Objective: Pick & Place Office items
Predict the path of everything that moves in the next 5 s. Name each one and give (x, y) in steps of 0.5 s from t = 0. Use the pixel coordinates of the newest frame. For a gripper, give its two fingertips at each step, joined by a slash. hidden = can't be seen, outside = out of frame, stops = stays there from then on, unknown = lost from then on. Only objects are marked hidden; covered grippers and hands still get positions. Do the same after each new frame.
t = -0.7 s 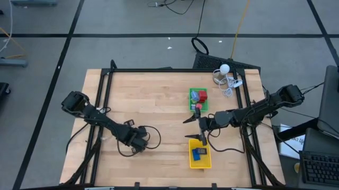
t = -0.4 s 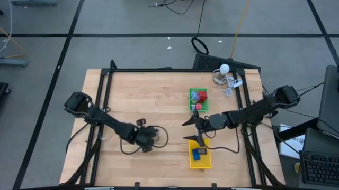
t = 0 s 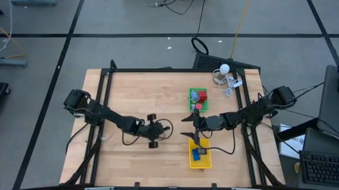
small black office item: (167, 128) (171, 129) (174, 130) (176, 131) (182, 137) (192, 147) (197, 159) (196, 164) stops
robot's left gripper: (163, 131)/(163, 133) (170, 130)/(170, 132) (173, 132)/(173, 134) (175, 132)/(175, 134) (168, 125)/(167, 132) (146, 112)/(145, 121) (135, 106)/(135, 115) (135, 106)/(135, 115) (135, 104)/(135, 112) stops
robot's right gripper: (180, 132)/(181, 121) (177, 133)/(177, 122) (175, 132)/(175, 123) (175, 132)/(175, 130) (179, 132)/(179, 131) (197, 146)/(196, 144) (198, 157)/(198, 156) (200, 163)/(199, 158) (207, 144)/(204, 137) (209, 121)/(208, 114) (208, 114)/(208, 108)

